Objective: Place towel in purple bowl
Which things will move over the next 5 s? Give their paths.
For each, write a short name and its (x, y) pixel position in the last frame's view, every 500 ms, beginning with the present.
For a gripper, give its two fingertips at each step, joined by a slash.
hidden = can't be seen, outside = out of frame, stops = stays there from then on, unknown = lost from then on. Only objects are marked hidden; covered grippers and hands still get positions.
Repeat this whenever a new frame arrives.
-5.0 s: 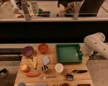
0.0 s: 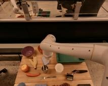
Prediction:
robot's right gripper: (47, 61)/(45, 59) (43, 57)/(42, 57) (39, 56)/(38, 56) (37, 54)/(36, 53) (41, 57)/(36, 51) (44, 56)/(37, 46) (45, 56)/(39, 46) (46, 59)/(40, 49) (47, 60)/(41, 52) (48, 62)/(41, 54) (48, 62)/(41, 55)

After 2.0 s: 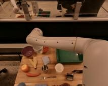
robot's right gripper: (41, 57)/(36, 51) (44, 56)/(37, 46) (45, 56)/(39, 46) (46, 59)/(40, 49) (47, 60)/(41, 52) (48, 62)/(41, 54) (48, 62)/(41, 55) (50, 62)/(43, 55) (50, 63)/(43, 56) (50, 63)/(44, 56) (51, 64)/(44, 57)

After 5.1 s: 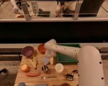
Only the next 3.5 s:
robot's right gripper: (51, 64)/(44, 57) (51, 64)/(44, 57) (51, 64)/(44, 57) (50, 64)/(43, 57) (49, 64)/(42, 57) (46, 62)/(43, 59) (45, 61)/(44, 60) (44, 59)/(44, 58)

